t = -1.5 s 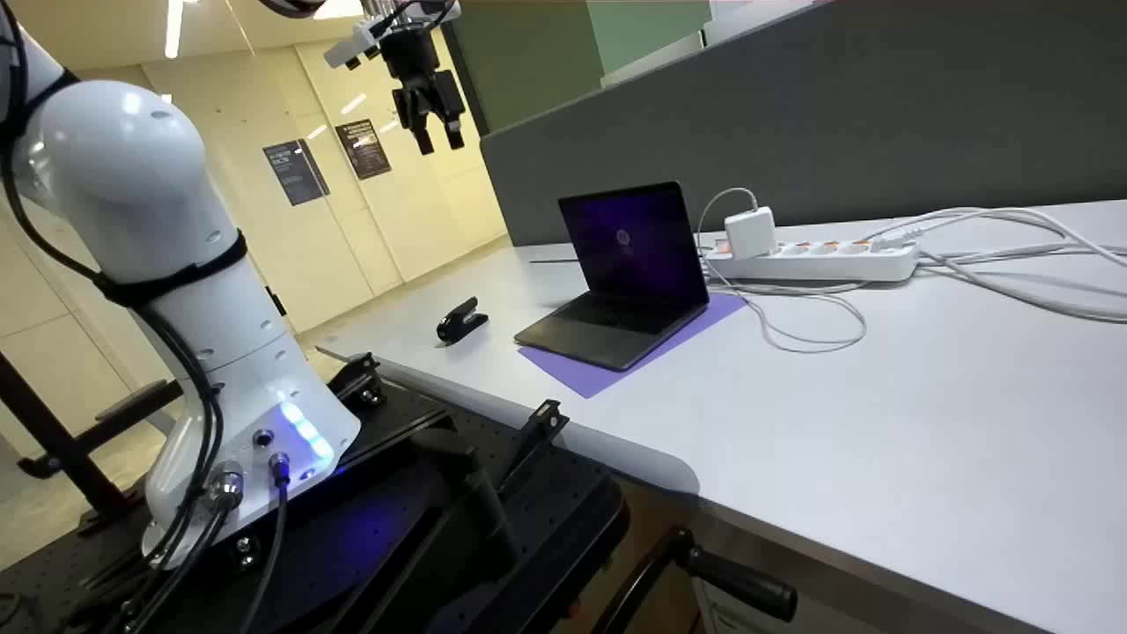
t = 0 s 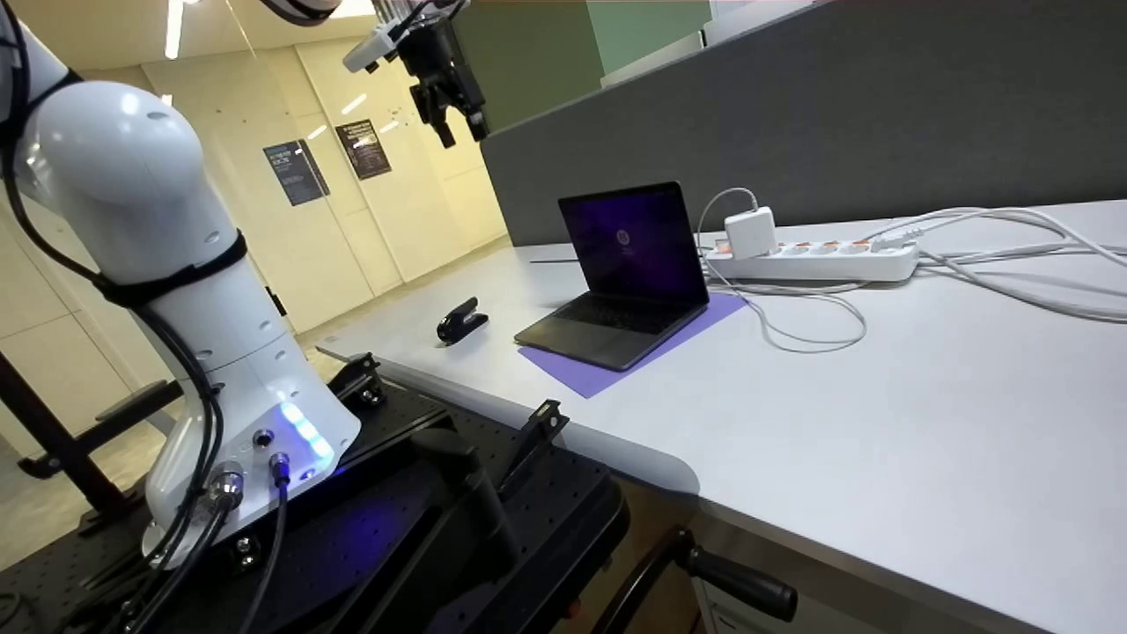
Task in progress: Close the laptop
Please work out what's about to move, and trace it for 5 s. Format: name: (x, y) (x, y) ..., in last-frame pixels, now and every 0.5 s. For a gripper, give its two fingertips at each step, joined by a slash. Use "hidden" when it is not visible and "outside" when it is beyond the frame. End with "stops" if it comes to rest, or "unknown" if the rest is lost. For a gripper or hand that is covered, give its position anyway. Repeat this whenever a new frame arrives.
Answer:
gripper: (480, 139)/(451, 145) (523, 135)/(490, 139) (539, 134)/(502, 138) (578, 132)/(541, 137) (618, 147)/(581, 153) (626, 157)/(590, 162) (630, 165)/(593, 170) (640, 180)/(602, 187) (639, 185)/(601, 191) (634, 190)/(596, 196) (627, 199)/(589, 204)

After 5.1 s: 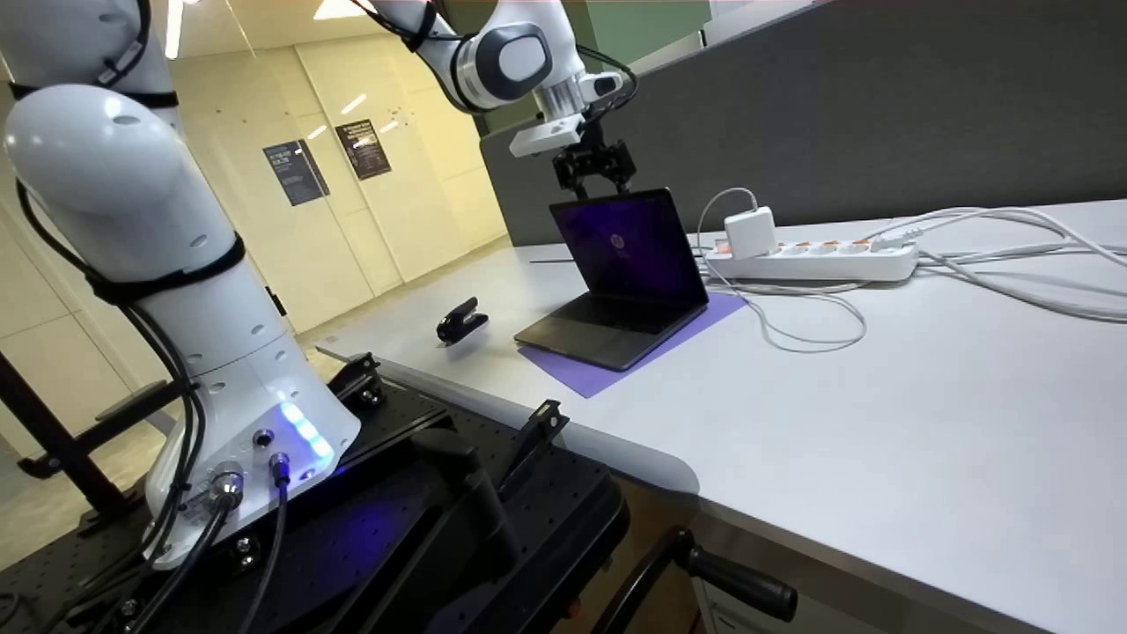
dark gray laptop: (620, 282) (616, 292) (612, 302) (609, 309) (608, 312) (607, 315) (606, 318) (606, 321) stops
gripper: (625, 201)/(588, 206) (612, 219)/(575, 222) (600, 237)/(566, 239) (580, 254)/(550, 256) (576, 256)/(547, 258) (579, 260)/(547, 261) (579, 272)/(546, 271) (577, 288)/(545, 284) (572, 313)/(540, 306) (576, 331)/(544, 323) (583, 341)/(550, 334)

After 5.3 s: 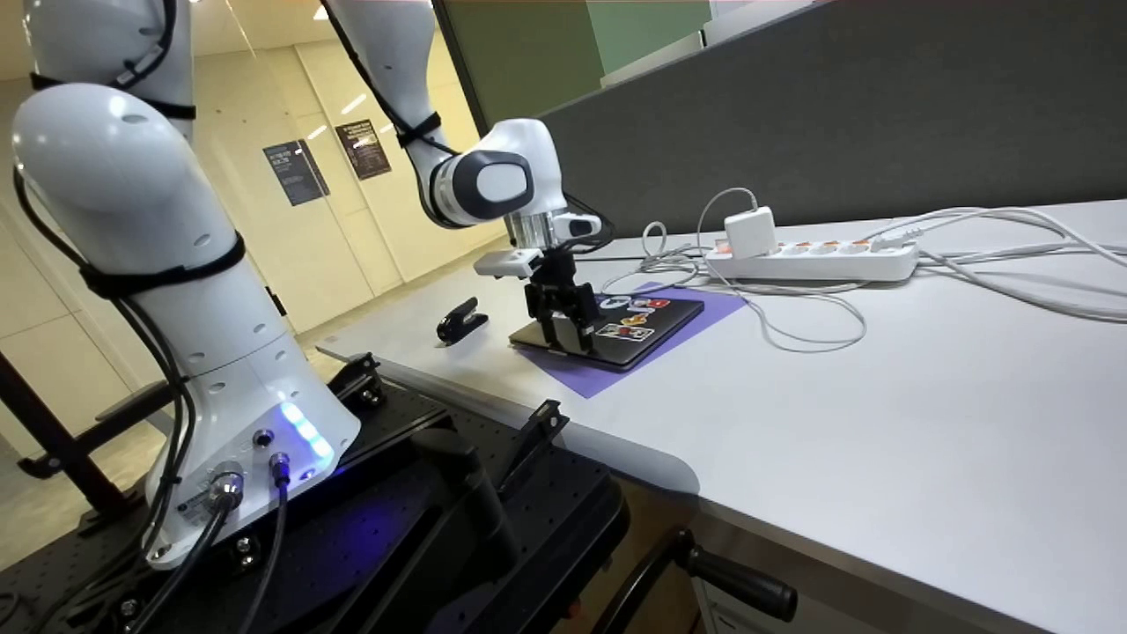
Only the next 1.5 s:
gripper: (587, 345)/(553, 339) (590, 347)/(556, 343) (590, 331)/(558, 327) (580, 294)/(551, 291)

